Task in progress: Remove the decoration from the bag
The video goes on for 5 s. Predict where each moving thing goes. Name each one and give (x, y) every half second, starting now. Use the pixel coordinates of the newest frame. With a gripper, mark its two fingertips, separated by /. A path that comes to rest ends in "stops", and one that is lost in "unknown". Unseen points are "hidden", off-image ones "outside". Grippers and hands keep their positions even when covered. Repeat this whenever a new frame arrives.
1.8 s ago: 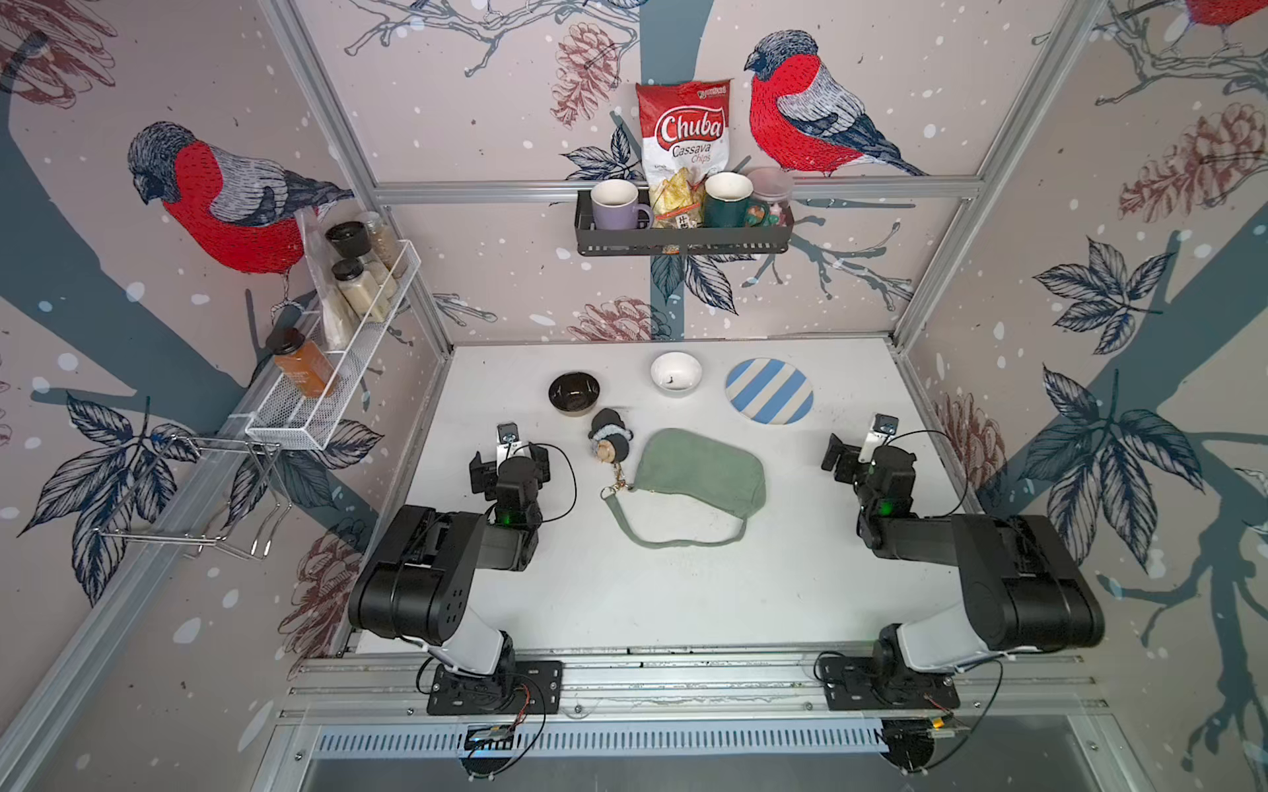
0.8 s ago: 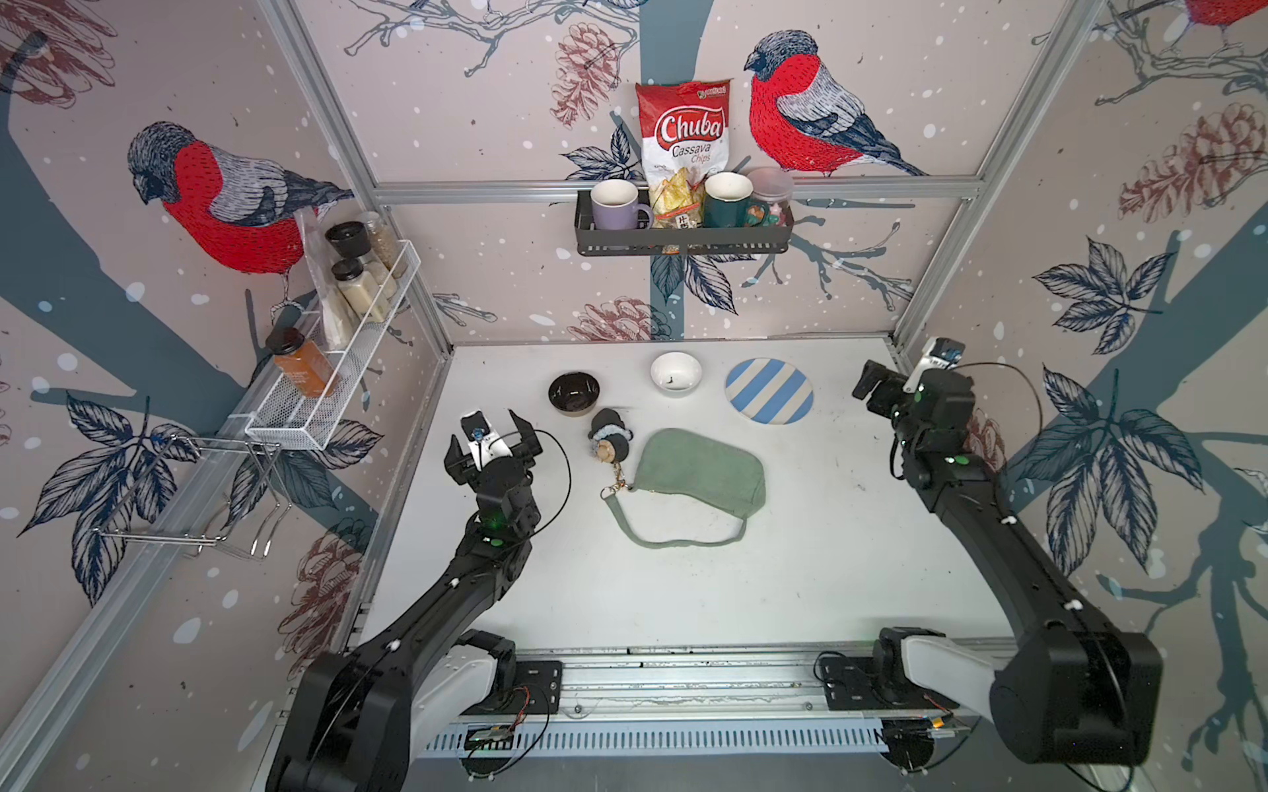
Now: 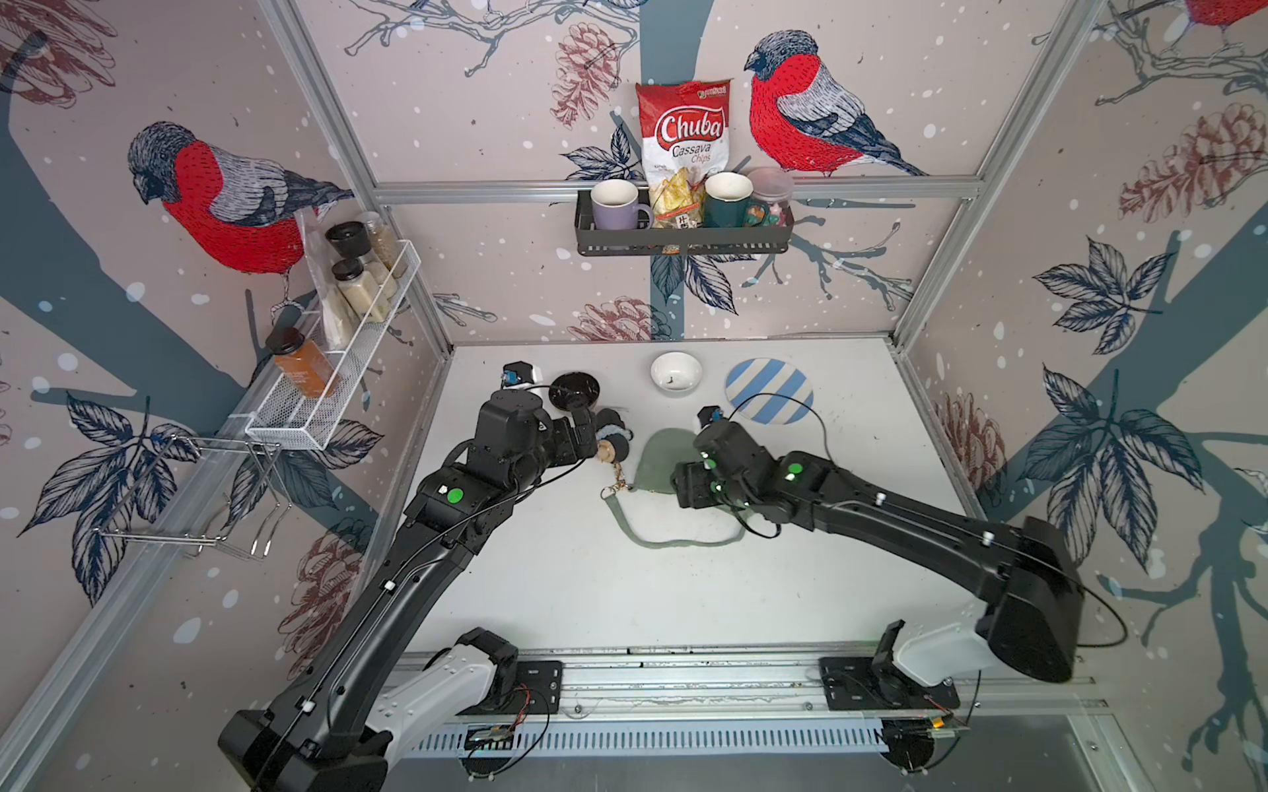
green shoulder bag: (695, 477) (695, 477) (695, 477) (695, 477) (701, 467) (724, 477) (772, 549) (773, 536) (792, 558) (777, 544) (765, 522)
plush penguin charm: (610, 440) (610, 440) (610, 440) (610, 440) (621, 457) (654, 498) (711, 518) (700, 497) (706, 546) (701, 526) (697, 494)
robot's left gripper: (539, 426)/(592, 417) (530, 446)/(582, 446) (539, 448)/(590, 450) (541, 452)/(592, 454) (543, 446)/(593, 451) (597, 411)/(641, 425) (667, 429)/(702, 458) (701, 432)/(730, 464) (726, 430)/(749, 468) (742, 411)/(755, 436) (752, 403)/(754, 405)
robot's right gripper: (671, 482)/(707, 476) (621, 512)/(647, 503) (620, 533)/(639, 525) (628, 540)/(642, 533) (638, 501)/(639, 500) (702, 444)/(704, 444) (756, 441)/(757, 440) (761, 444)/(763, 443) (757, 446)/(759, 445) (747, 441)/(749, 440) (746, 462)/(764, 447)

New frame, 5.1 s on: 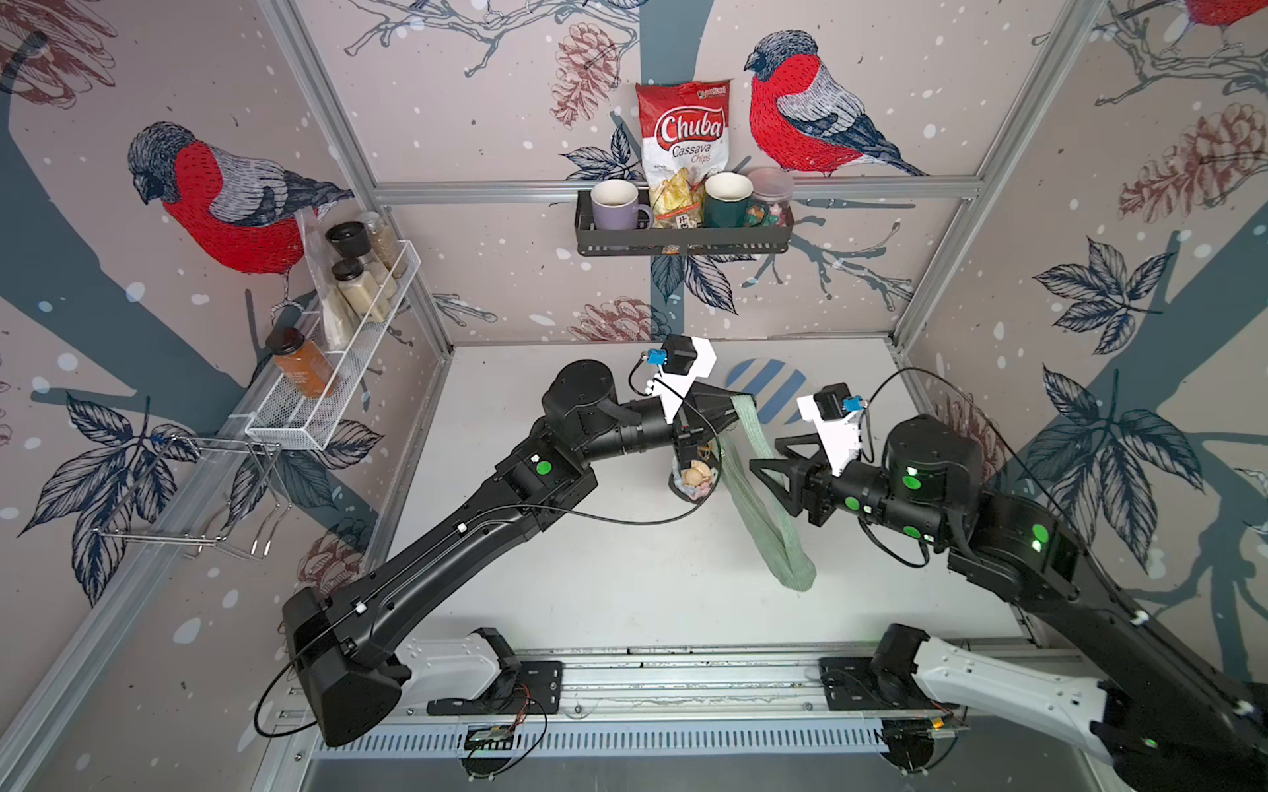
green shoulder bag: (765, 507) (756, 522) (697, 497) (723, 570) (723, 553) (728, 564) (732, 579) (731, 583) (743, 581) (749, 575) (764, 608)
plush penguin charm: (695, 471) (681, 517) (640, 453) (678, 525) (676, 503) (691, 513) (697, 527) (705, 534) (720, 534) (726, 526) (731, 555)
robot's left gripper: (753, 401)/(754, 403) (733, 387)/(734, 389) (702, 402)/(703, 404) (724, 407)/(724, 409) (745, 418)/(746, 420) (756, 432)/(757, 435) (765, 430)/(765, 433) (736, 400)/(754, 467) (719, 434)/(733, 500) (775, 455)/(788, 530) (716, 477)/(731, 533)
robot's right gripper: (752, 464)/(776, 444) (772, 477)/(799, 441) (788, 488)/(813, 450) (731, 464)/(751, 430) (718, 491)/(730, 447) (715, 483)/(727, 443) (720, 472)/(721, 468) (738, 480)/(739, 477) (758, 493)/(758, 489) (750, 482)/(750, 478) (763, 488)/(763, 484)

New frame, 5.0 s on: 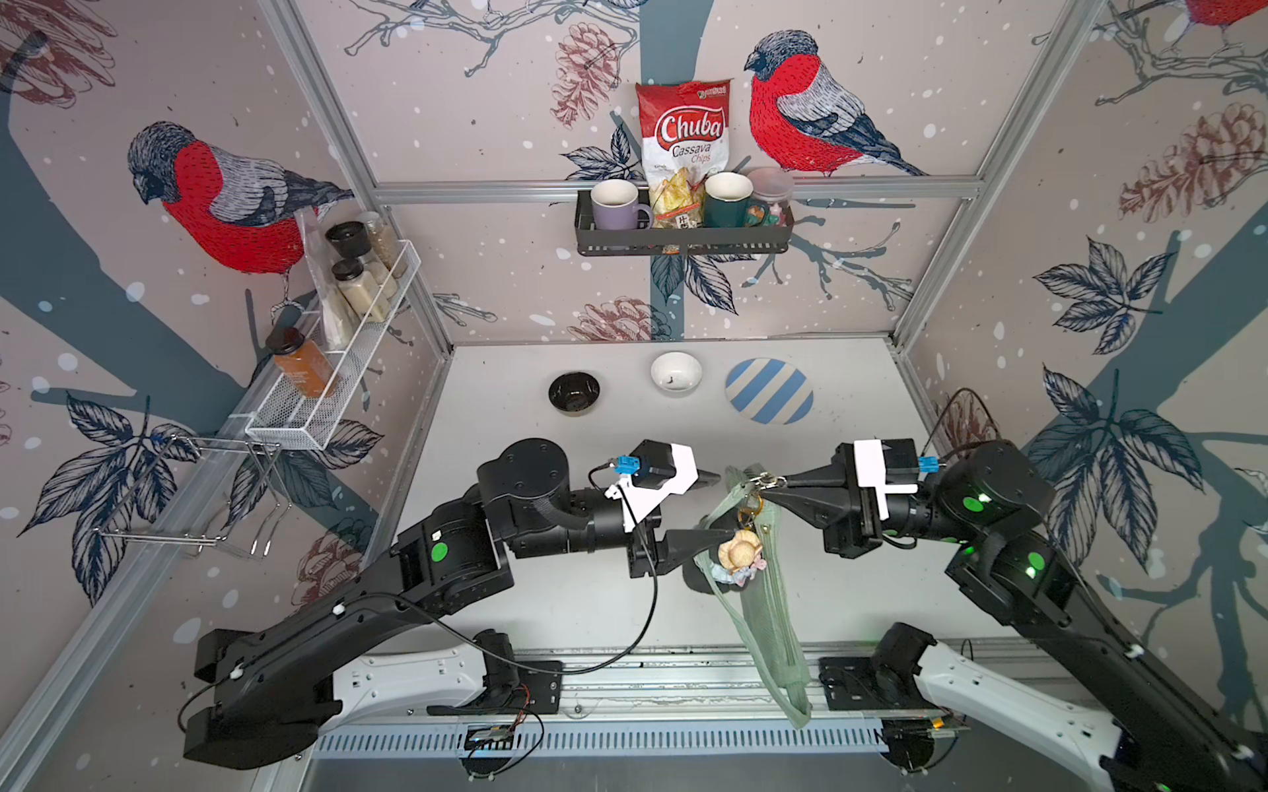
green shoulder bag: (765, 610) (769, 570) (763, 586) (763, 578) (767, 578) (772, 585) (760, 591) (756, 593) (759, 590) (763, 594) (765, 600)
plush penguin charm: (731, 556) (741, 541) (741, 541) (741, 529) (744, 529) (748, 541) (742, 541) (742, 542) (743, 541) (745, 546) (747, 552)
robot's left gripper: (720, 481)/(734, 533) (744, 486)/(759, 533) (729, 482)/(742, 528) (762, 489)/(774, 536) (757, 483)/(771, 535) (769, 498)/(776, 530) (768, 498)/(773, 516) (766, 498)/(770, 515) (767, 499)/(771, 516) (766, 488)/(775, 524) (767, 498)/(775, 534)

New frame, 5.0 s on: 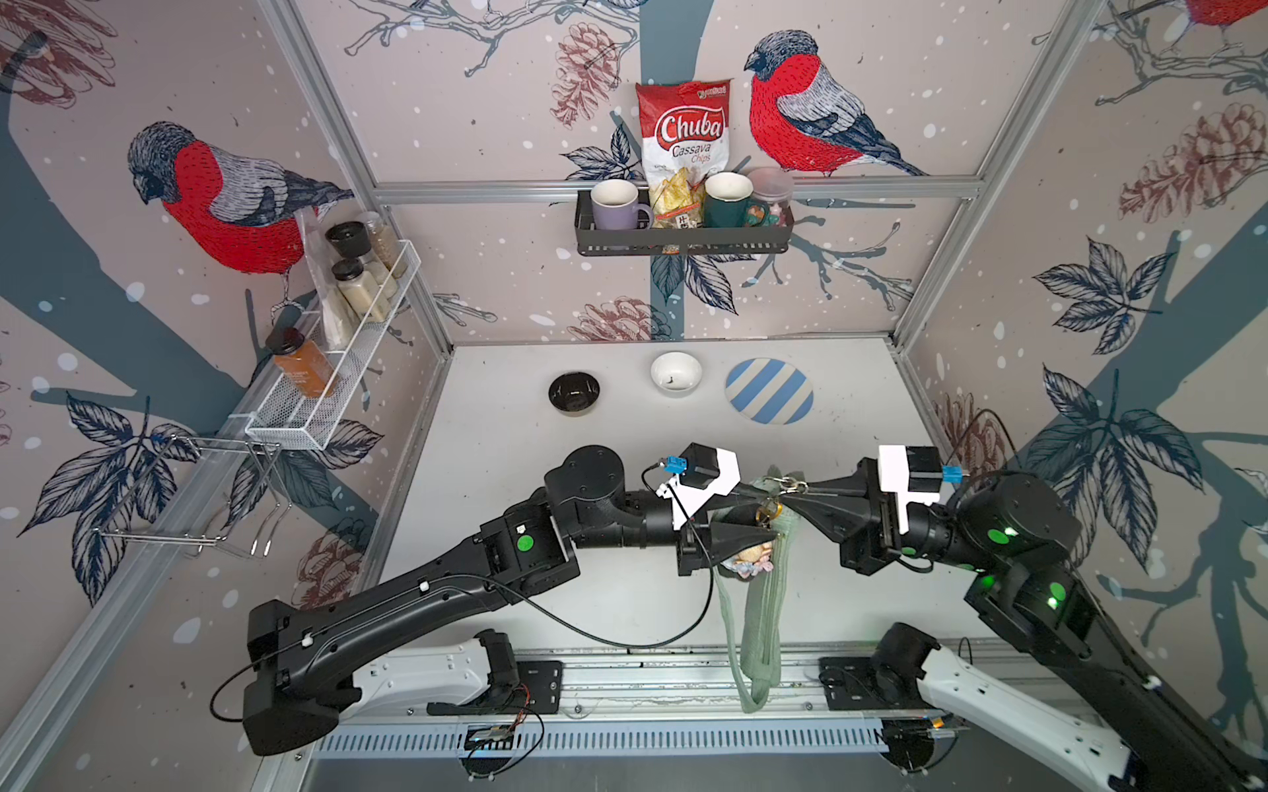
green shoulder bag: (765, 600) (767, 594) (762, 599) (775, 608) (771, 597) (764, 596) (784, 618) (779, 613) (748, 594) (746, 583) (739, 572)
plush penguin charm: (747, 552) (747, 546) (745, 547) (752, 554) (754, 547) (750, 551) (757, 569) (753, 570) (740, 560) (734, 546) (725, 531)
robot's left gripper: (767, 498)/(775, 534) (772, 498)/(779, 529) (773, 498)/(779, 521) (775, 506)/(777, 513) (774, 500)/(782, 536) (774, 503)/(781, 538) (778, 520)/(780, 532) (777, 521)/(778, 529) (766, 515)/(767, 520) (763, 503)/(765, 508) (750, 483)/(752, 487)

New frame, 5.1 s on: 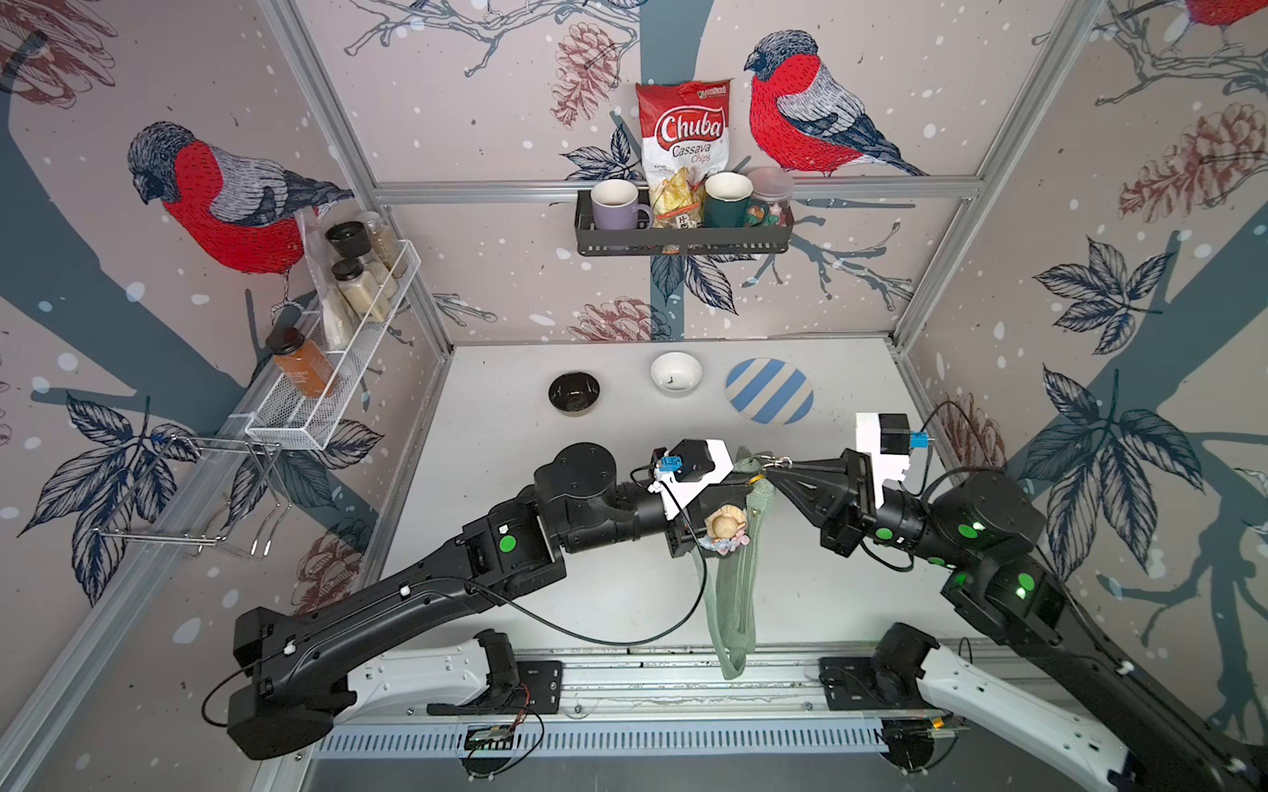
green shoulder bag: (737, 570) (743, 546) (725, 552) (729, 539) (724, 522) (751, 495) (760, 487) (759, 487) (766, 489) (758, 491) (756, 484)
plush penguin charm: (723, 529) (725, 511) (737, 511) (728, 507) (720, 505) (691, 468) (622, 454) (622, 492) (618, 501) (624, 514) (624, 517)
robot's left gripper: (748, 481)/(750, 485) (747, 468)/(749, 471) (746, 463)/(747, 466) (738, 460)/(740, 463) (719, 451)/(721, 455) (681, 411)/(684, 413) (625, 418)/(627, 419) (619, 455)/(622, 456) (618, 468)/(621, 468) (604, 471)/(621, 469) (585, 437)/(622, 434)
robot's right gripper: (769, 470)/(770, 467) (757, 458)/(758, 456) (757, 458)/(758, 457) (767, 457)/(767, 455) (767, 449)/(769, 448) (790, 431)/(791, 431) (805, 420)/(807, 420) (803, 420)/(805, 420) (801, 422)/(803, 422) (799, 424)/(800, 424) (788, 422)/(790, 422)

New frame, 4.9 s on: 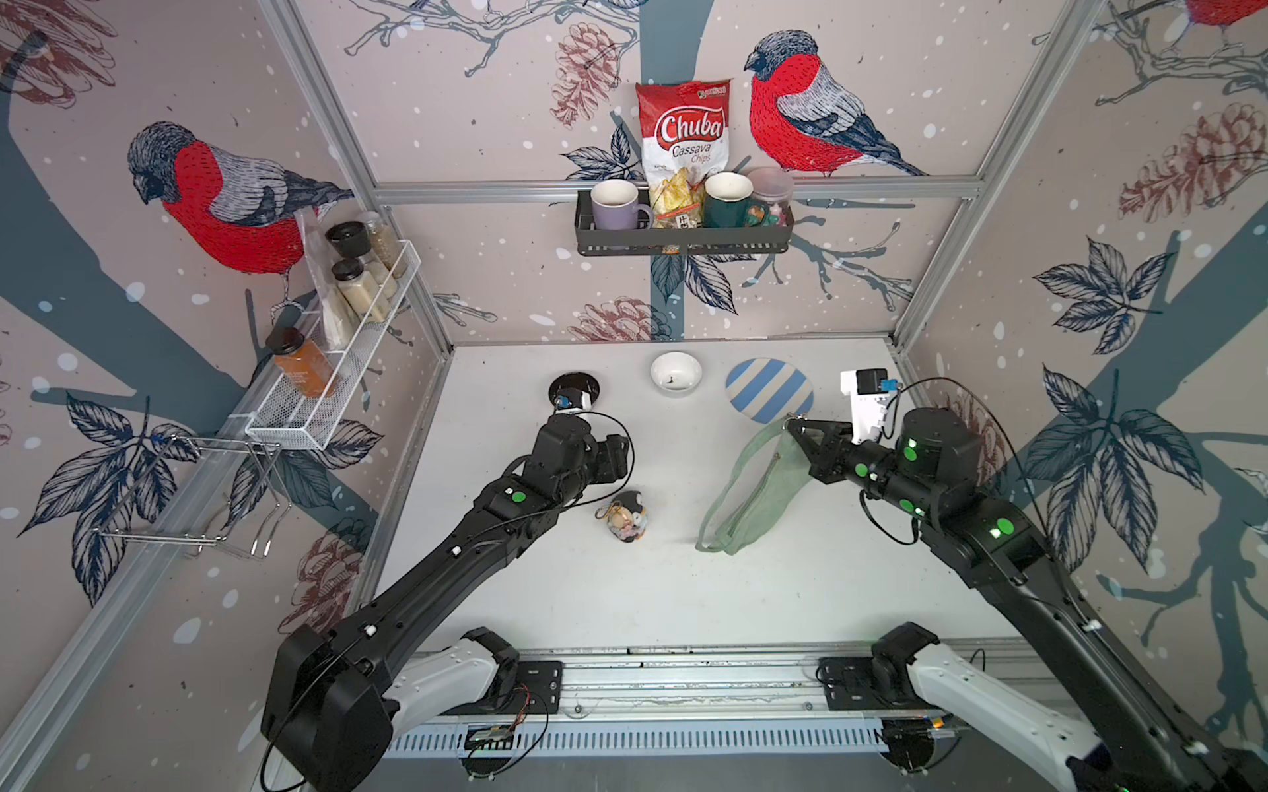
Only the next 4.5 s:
green shoulder bag: (759, 491) (745, 455) (752, 484) (749, 499) (739, 503) (735, 509) stops
robot's left gripper: (590, 445)/(626, 442) (606, 445)/(635, 446) (612, 459)/(640, 460) (611, 462)/(639, 462) (608, 461)/(637, 462) (551, 423)/(594, 417) (488, 450)/(540, 440) (479, 467)/(527, 458) (478, 453)/(526, 443) (480, 451)/(528, 443)
robot's right gripper: (791, 424)/(793, 424) (769, 394)/(770, 395) (766, 413)/(768, 413) (796, 432)/(798, 432) (767, 433)/(769, 434) (785, 412)/(831, 426) (834, 440)/(888, 449) (837, 448)/(889, 458) (836, 438)/(884, 449) (833, 438)/(882, 448)

